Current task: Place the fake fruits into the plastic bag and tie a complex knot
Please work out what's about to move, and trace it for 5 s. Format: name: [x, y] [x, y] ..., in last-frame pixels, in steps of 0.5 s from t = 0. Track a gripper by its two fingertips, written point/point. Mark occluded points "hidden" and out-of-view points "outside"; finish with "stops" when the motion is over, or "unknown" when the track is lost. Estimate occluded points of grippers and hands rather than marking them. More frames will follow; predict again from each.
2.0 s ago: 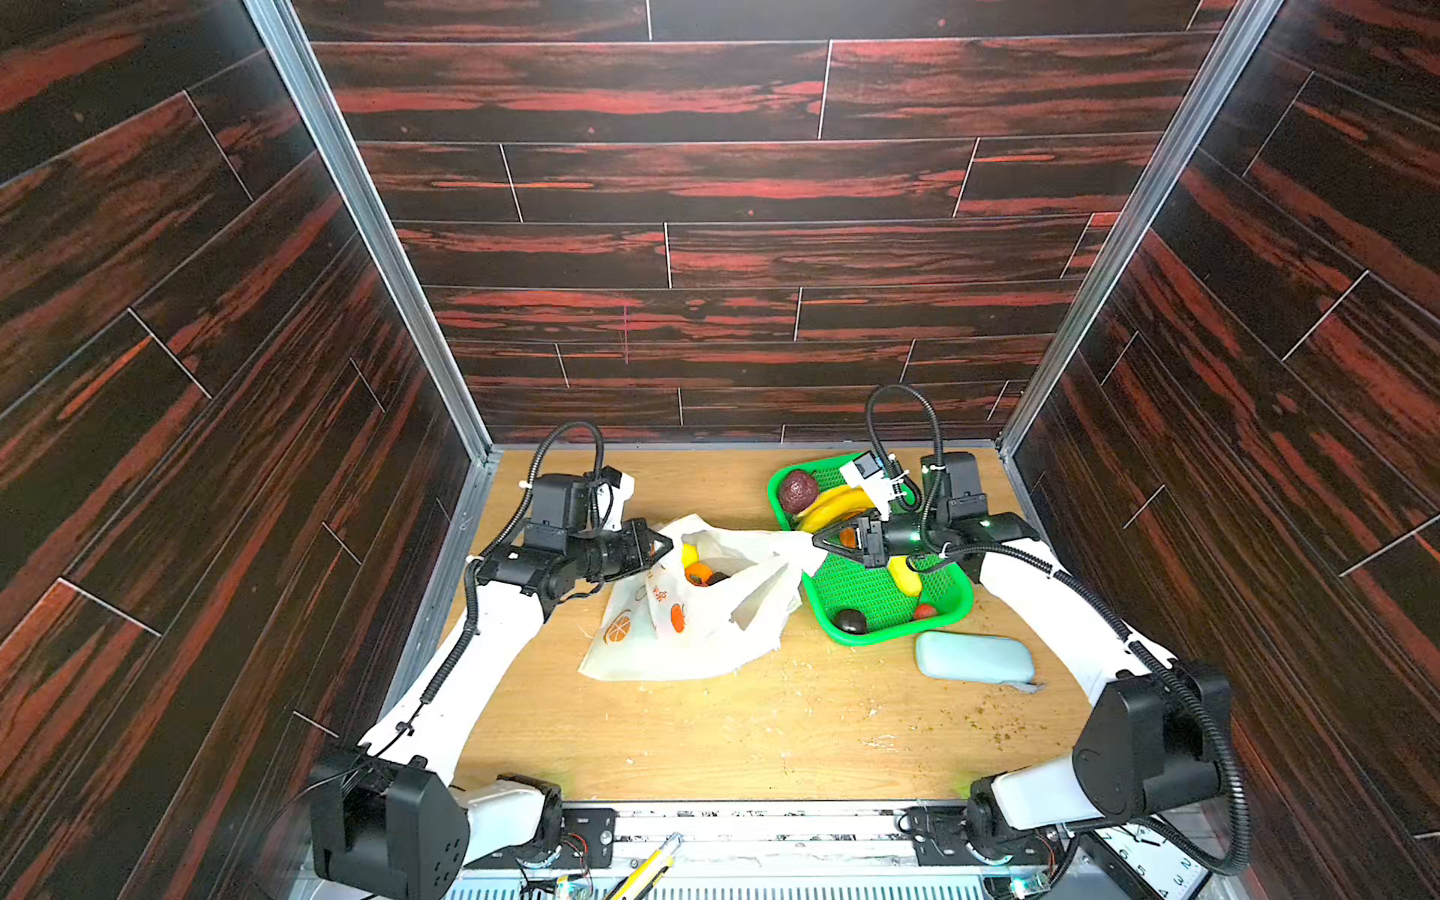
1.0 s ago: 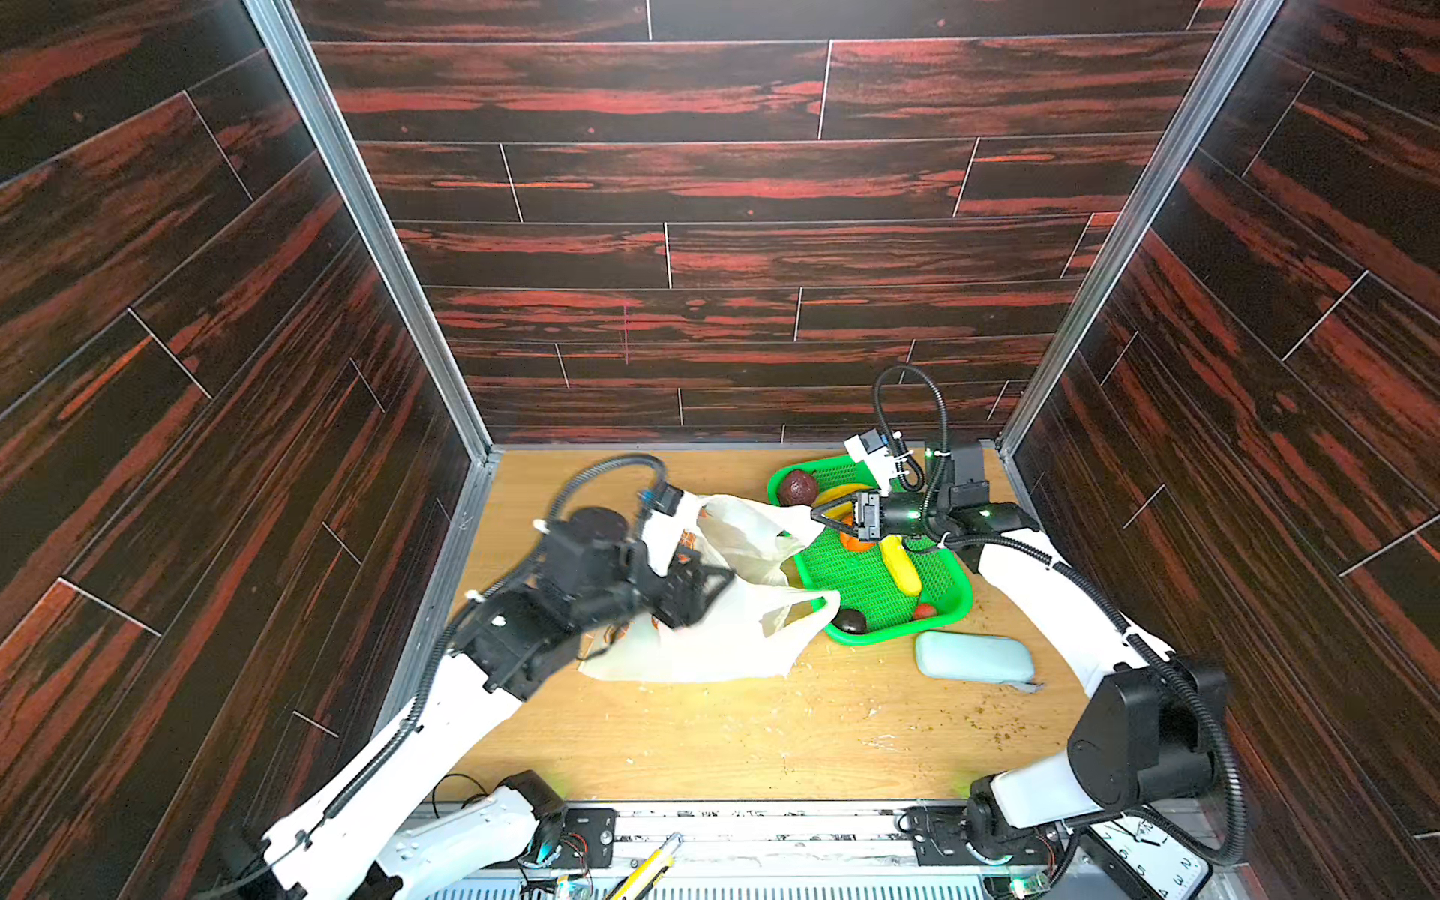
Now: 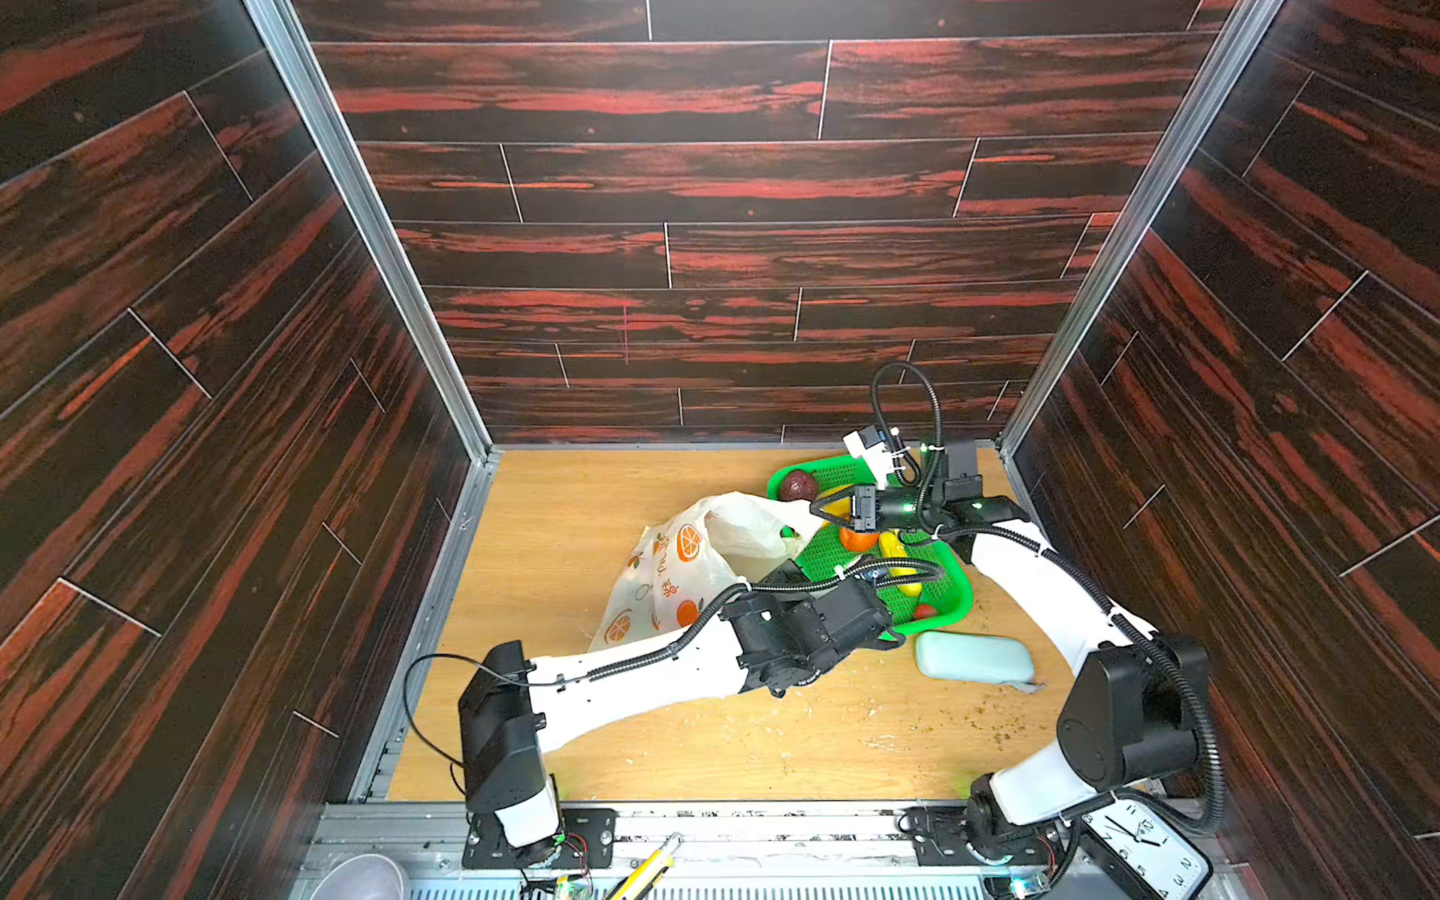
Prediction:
white plastic bag with orange print: [706, 585] [706, 580] [706, 578] [718, 570] [729, 563] [737, 568] [731, 571] stops
robot's left gripper: [791, 575]/[832, 624] [797, 583]/[822, 621] [817, 581]/[821, 586] [684, 482]/[685, 483] [626, 434]/[627, 434] [651, 446]/[652, 447] [663, 443]/[664, 444] [696, 438]/[696, 438] [714, 443]/[714, 443] [719, 447]/[719, 447] [708, 446]/[714, 455]
robot's right gripper: [812, 507]/[812, 507] [811, 506]/[812, 506] [811, 505]/[811, 505] [821, 467]/[821, 467] [865, 449]/[865, 449] [858, 460]/[857, 465] [891, 444]/[897, 439] [781, 463]/[785, 436] [738, 454]/[735, 422] [722, 461]/[719, 442] [723, 454]/[723, 453]

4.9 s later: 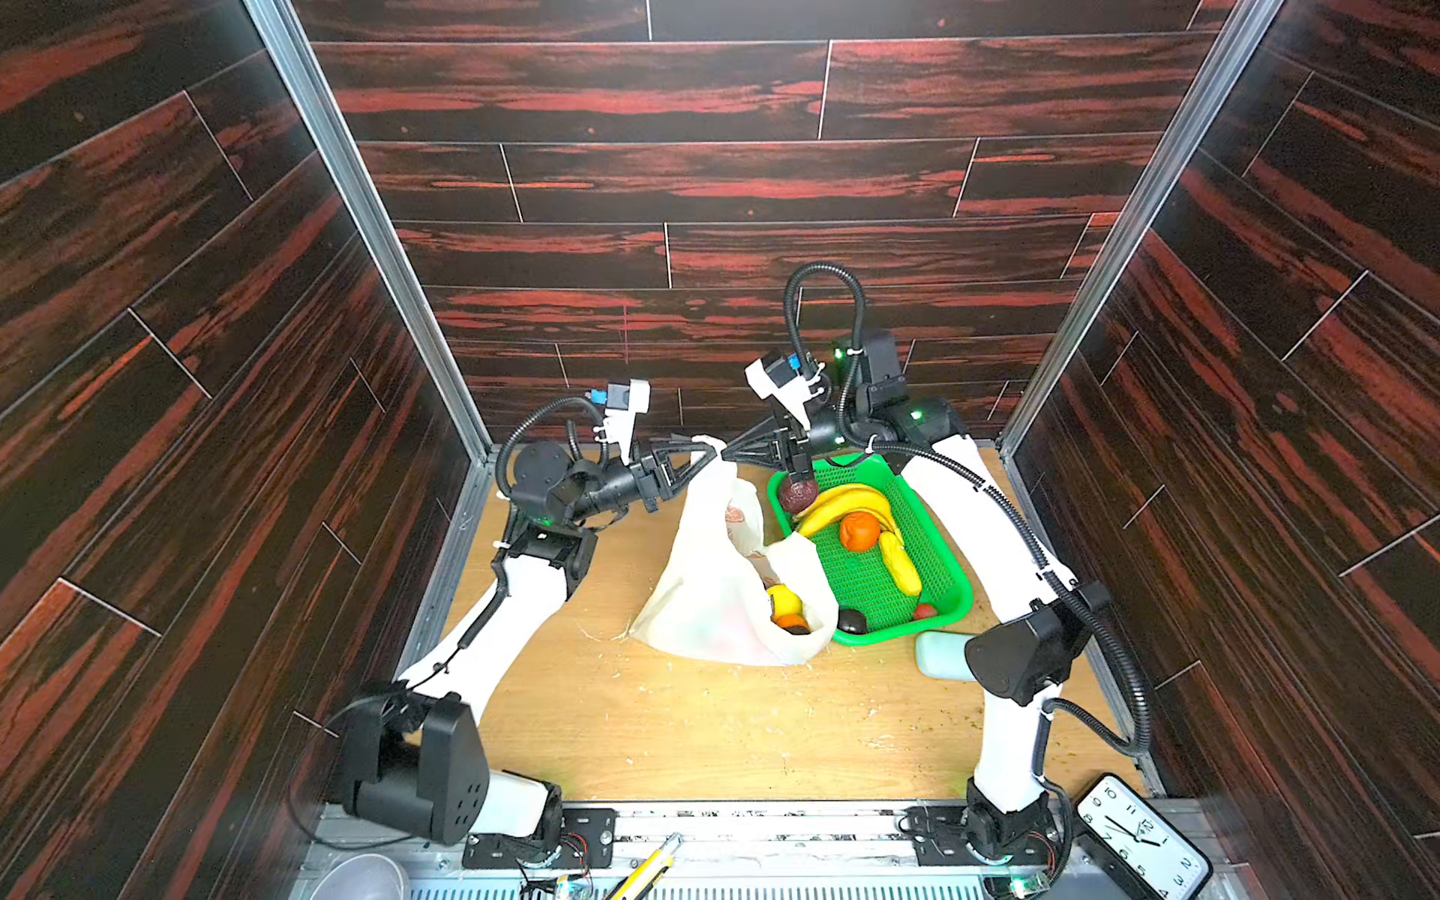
robot's left gripper: [716, 445]/[718, 449] [672, 448]/[697, 470] [706, 468]/[727, 491] [728, 487]/[733, 492] [733, 496]/[734, 497] [733, 497]/[734, 499] [722, 490]/[731, 501] [720, 457]/[731, 468] [728, 468]/[731, 472] [726, 503]/[727, 504] [710, 516]/[710, 516]
robot's right gripper: [723, 454]/[723, 453] [724, 452]/[724, 451] [724, 437]/[724, 437] [725, 435]/[726, 429] [746, 447]/[747, 418] [713, 454]/[711, 433] [713, 431]/[714, 430] [714, 430]/[714, 430] [715, 425]/[715, 424] [717, 426]/[717, 425] [771, 417]/[781, 401]

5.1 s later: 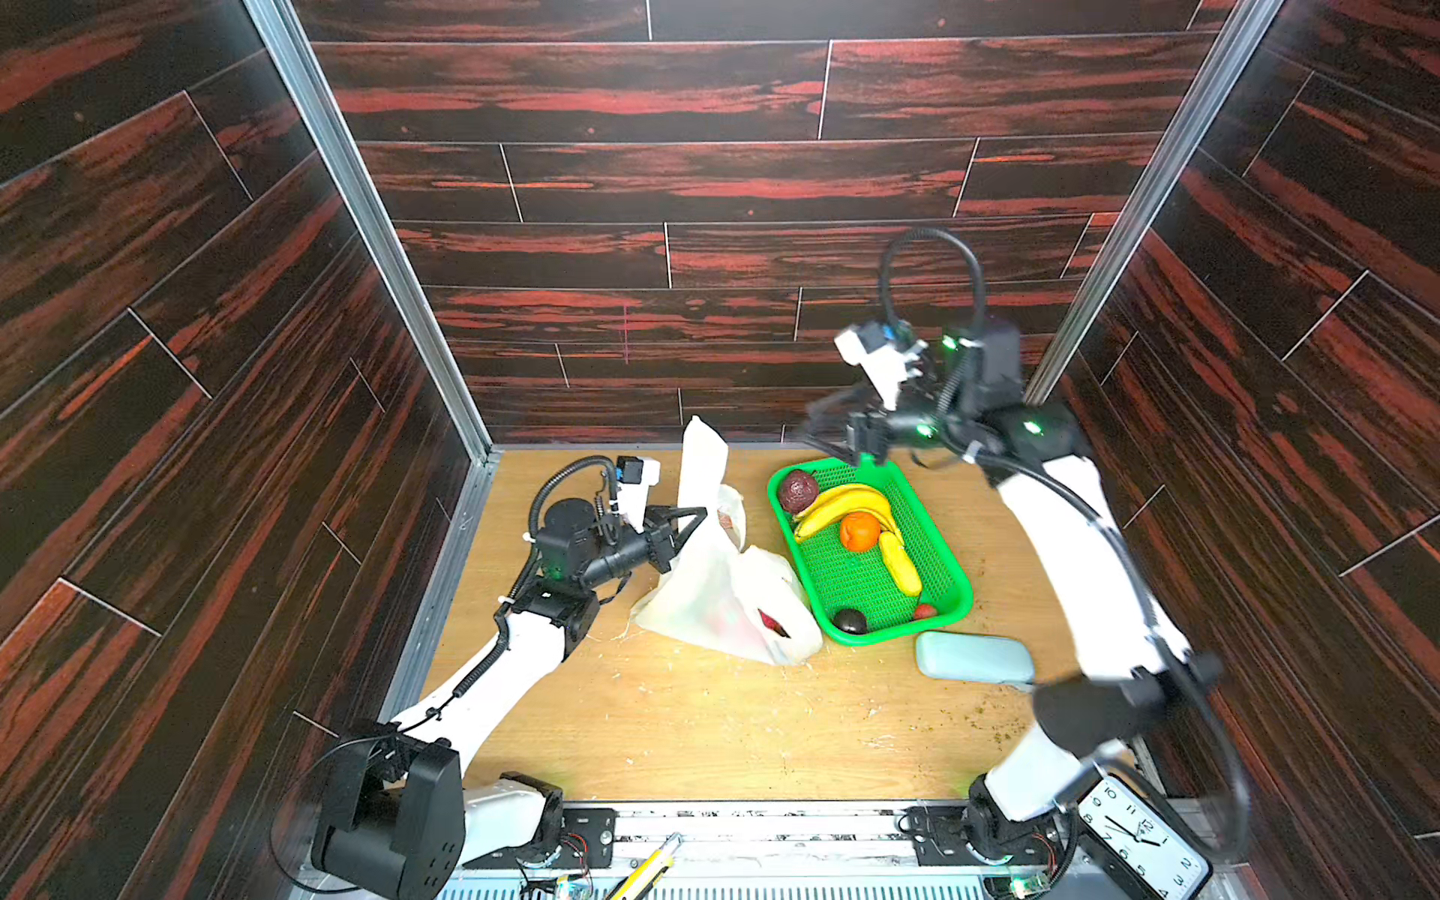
robot's left gripper: [704, 511]/[705, 511] [696, 506]/[697, 506] [694, 507]/[695, 507] [689, 506]/[690, 507] [688, 506]/[689, 507] [688, 506]/[689, 507] [660, 509]/[675, 513] [647, 523]/[670, 544] [743, 523]/[767, 551] [767, 528]/[774, 538] [766, 522]/[766, 524]
robot's right gripper: [797, 433]/[809, 413] [822, 563]/[826, 525] [773, 566]/[771, 554] [774, 561]/[771, 541] [779, 589]/[779, 556] [759, 588]/[763, 559] [759, 565]/[759, 564] [758, 565]/[758, 564] [758, 564]/[758, 563] [758, 565]/[759, 561] [813, 567]/[823, 523]

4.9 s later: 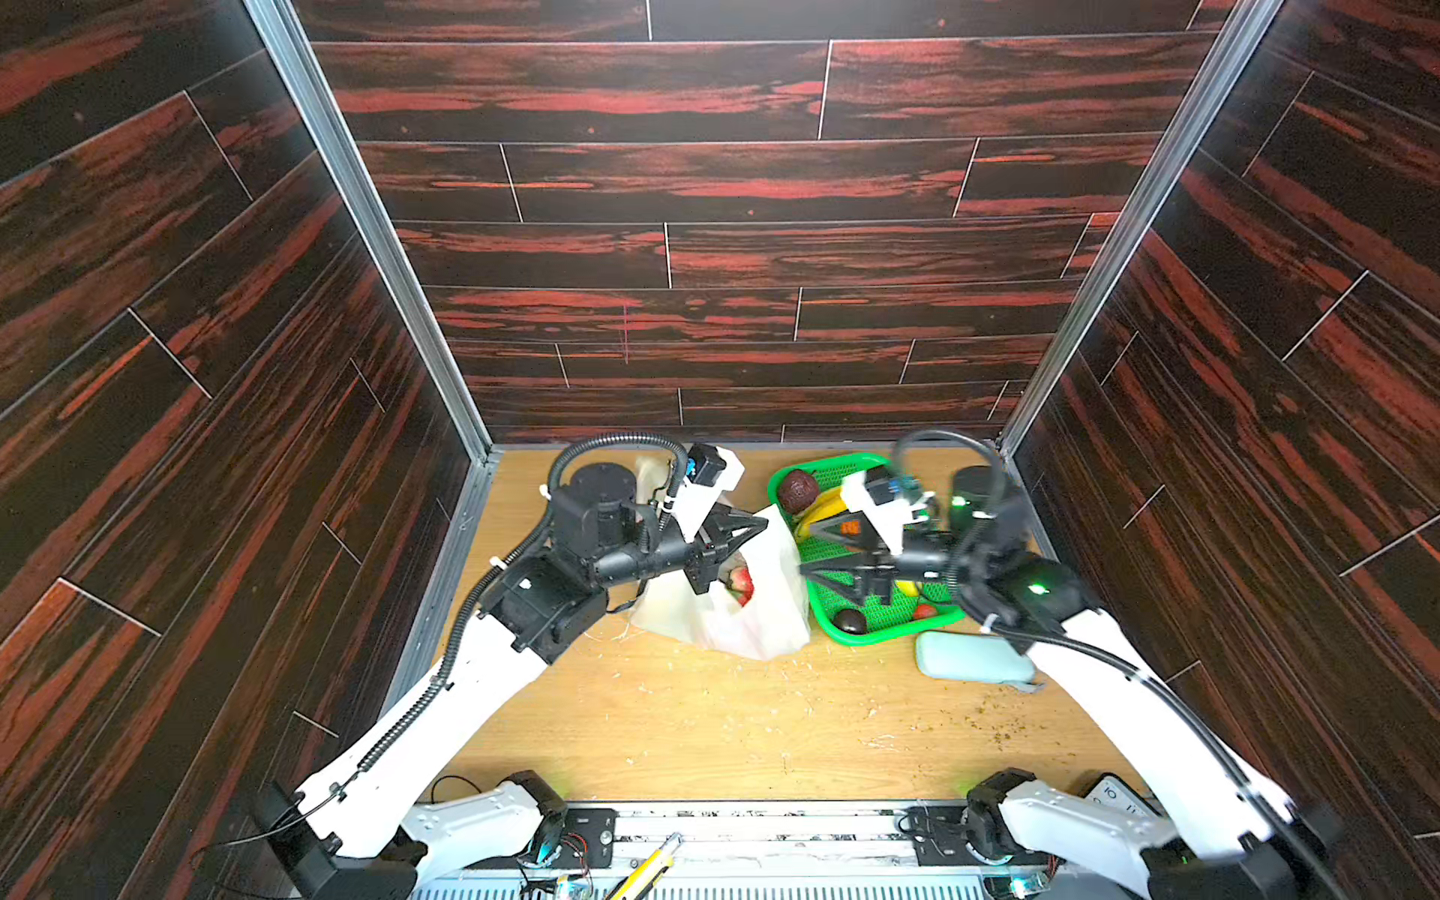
robot's left gripper: [766, 522]/[766, 523] [768, 528]/[769, 529] [768, 511]/[768, 512] [770, 500]/[770, 501] [766, 493]/[768, 495] [684, 466]/[711, 498] [617, 540]/[658, 564] [625, 517]/[663, 533] [665, 497]/[689, 518] [682, 497]/[690, 506] [680, 513]/[681, 514]
robot's right gripper: [800, 568]/[809, 531] [796, 572]/[798, 509] [754, 563]/[754, 519] [750, 566]/[751, 554] [754, 565]/[754, 563] [773, 553]/[773, 552] [782, 546]/[783, 546] [782, 549]/[782, 548] [781, 551]/[781, 550] [781, 548]/[782, 547] [795, 534]/[795, 533]

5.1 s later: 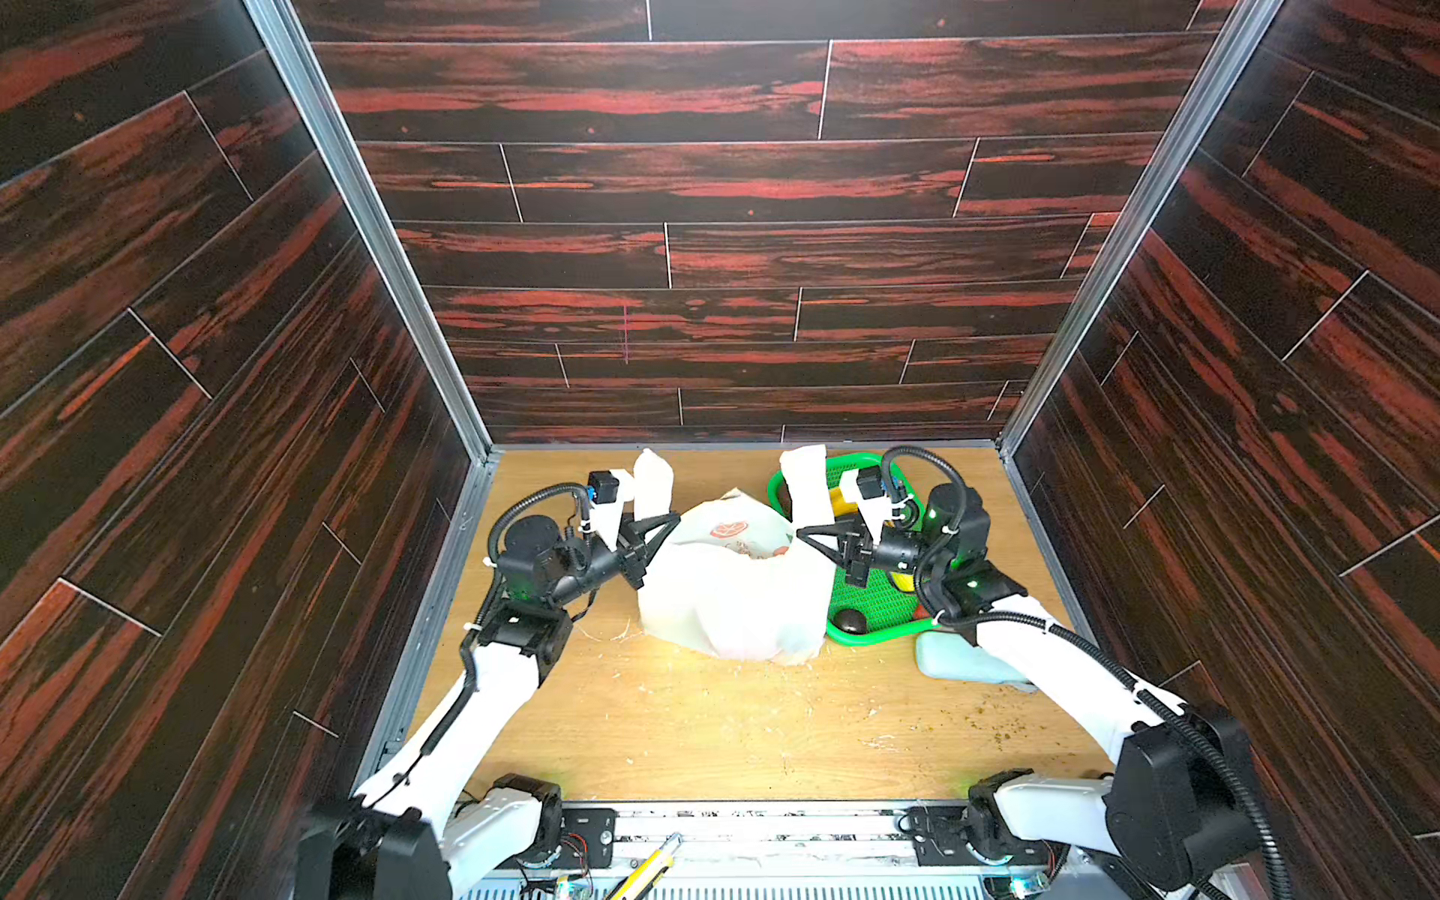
white plastic bag with orange print: [734, 574] [742, 587] [751, 593] [756, 598] stops
robot's left gripper: [677, 516]/[678, 516] [667, 532]/[668, 532] [685, 539]/[685, 539] [731, 570]/[732, 571] [749, 573]/[750, 574] [754, 574]/[755, 575] stops
robot's right gripper: [798, 531]/[798, 530] [823, 526]/[824, 525] [823, 527]/[824, 527] [795, 532]/[795, 531] [777, 552]/[778, 547] [770, 550]/[770, 549] [770, 557]/[769, 551] [771, 577]/[770, 557] [771, 583]/[768, 556] [770, 578]/[766, 549] [766, 566]/[764, 548]

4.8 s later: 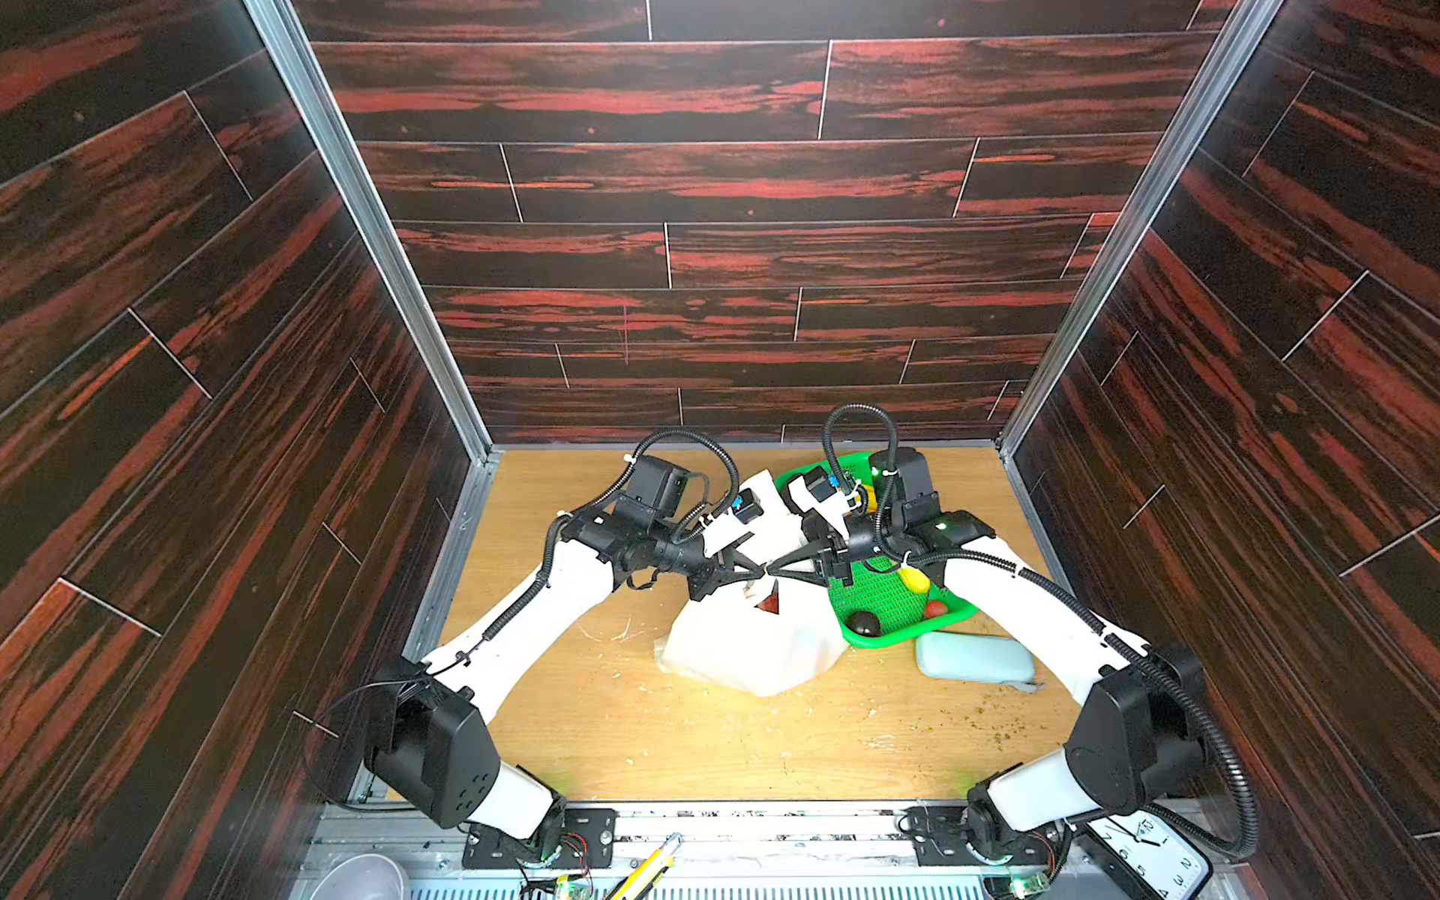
robot's left gripper: [764, 575]/[764, 575] [761, 575]/[762, 576] [749, 564]/[750, 567] [715, 509]/[727, 528] [709, 456]/[725, 464] [768, 470]/[778, 487] [774, 496]/[778, 520] [767, 521]/[773, 546] [765, 530]/[772, 550] stops
robot's right gripper: [768, 569]/[764, 548] [763, 556]/[763, 555] [757, 551]/[757, 550] [761, 544]/[761, 543] [761, 546]/[761, 545] [761, 547]/[761, 546] [763, 545]/[763, 544] [762, 539]/[762, 538] [763, 531]/[763, 531] [762, 531]/[762, 528] [775, 554]/[784, 527]

